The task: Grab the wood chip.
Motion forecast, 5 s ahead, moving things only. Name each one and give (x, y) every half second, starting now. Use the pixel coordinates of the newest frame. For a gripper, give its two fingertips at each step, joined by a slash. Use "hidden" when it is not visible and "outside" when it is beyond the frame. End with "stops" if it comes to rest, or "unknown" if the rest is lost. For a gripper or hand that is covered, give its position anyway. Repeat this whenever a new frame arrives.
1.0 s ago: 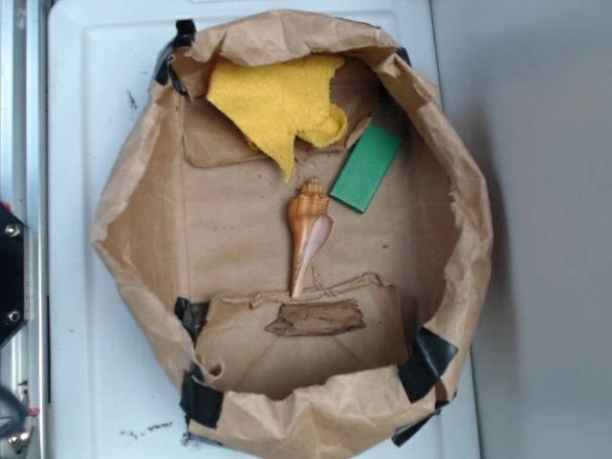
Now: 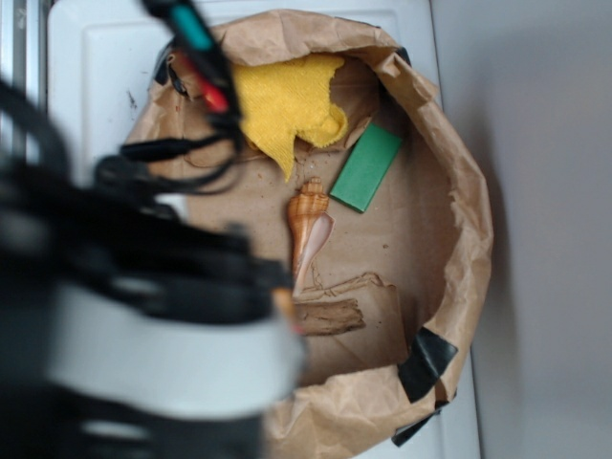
black robot gripper: (163, 258)/(153, 402) (286, 194)/(281, 317) (306, 186)/(301, 301) (309, 208)/(303, 313) (312, 230)/(305, 325) (321, 255)/(311, 341) (332, 265)/(320, 346) (335, 269)/(324, 344) (339, 273)/(330, 344) (338, 293)/(332, 340) (337, 300)/(333, 333)

